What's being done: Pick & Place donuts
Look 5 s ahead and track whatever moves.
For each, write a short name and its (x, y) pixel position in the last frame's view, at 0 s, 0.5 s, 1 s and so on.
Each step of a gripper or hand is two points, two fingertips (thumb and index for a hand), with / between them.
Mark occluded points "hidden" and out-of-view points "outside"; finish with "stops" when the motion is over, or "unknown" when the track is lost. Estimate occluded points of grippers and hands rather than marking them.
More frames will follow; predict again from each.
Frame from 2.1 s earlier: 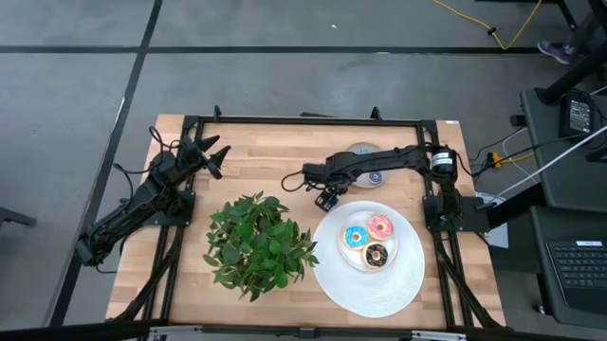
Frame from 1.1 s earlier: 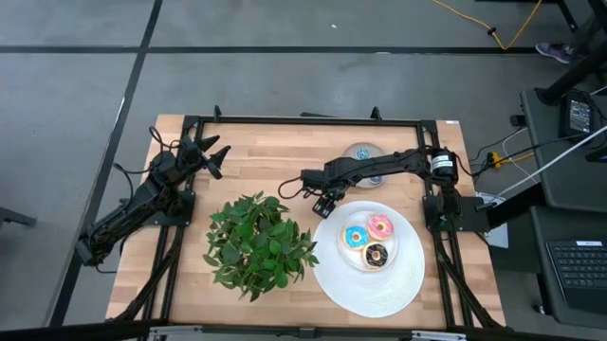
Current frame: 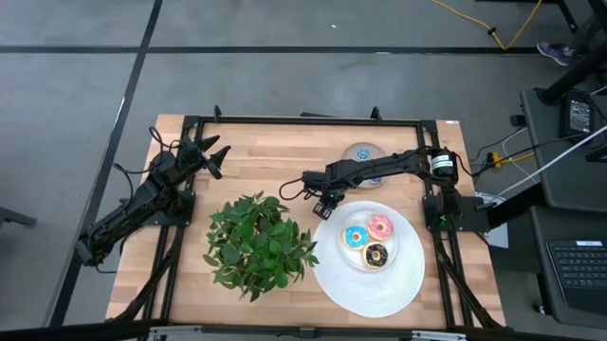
robot's right gripper: (329, 203)/(332, 198) (330, 201)/(331, 200) (327, 196)/(327, 196) (321, 184)/(321, 183) (318, 173)/(318, 172) (325, 170)/(326, 169) (339, 171)/(340, 170) (351, 173)/(352, 173) (359, 171)/(360, 171) (362, 174)/(363, 173) (362, 176)/(363, 175)

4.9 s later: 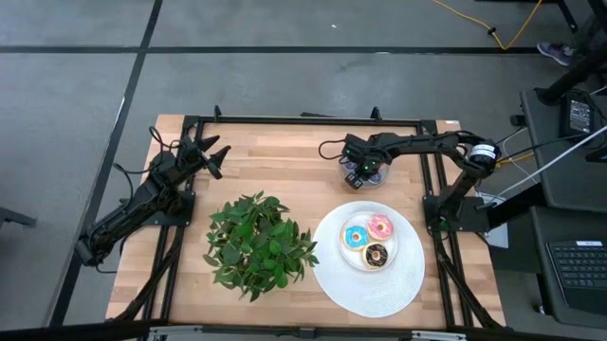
human hand: outside outside outside outside outside outside (351, 332)/(360, 319) (348, 324)/(374, 295) (374, 336)/(396, 314) outside outside
robot's right gripper: (362, 176)/(363, 175) (358, 177)/(363, 173) (357, 177)/(364, 170) (359, 176)/(366, 169) (347, 168)/(355, 160) (318, 141)/(328, 126) (306, 98)/(318, 82) (316, 67)/(331, 55) (336, 91)/(350, 80) (361, 113)/(375, 105) (384, 122)/(399, 115)

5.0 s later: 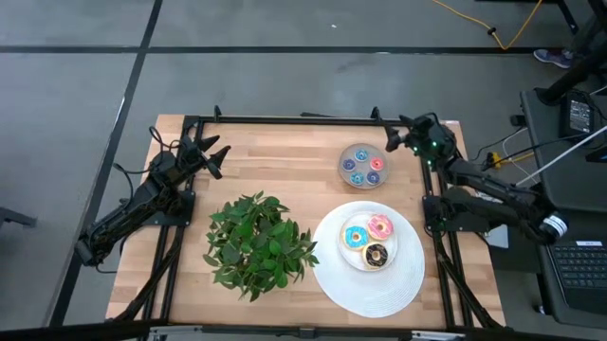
robot's right gripper: (384, 122)/(399, 115) (387, 134)/(400, 128) (380, 150)/(393, 142) (385, 155)/(399, 148) (388, 150)/(402, 143) stops

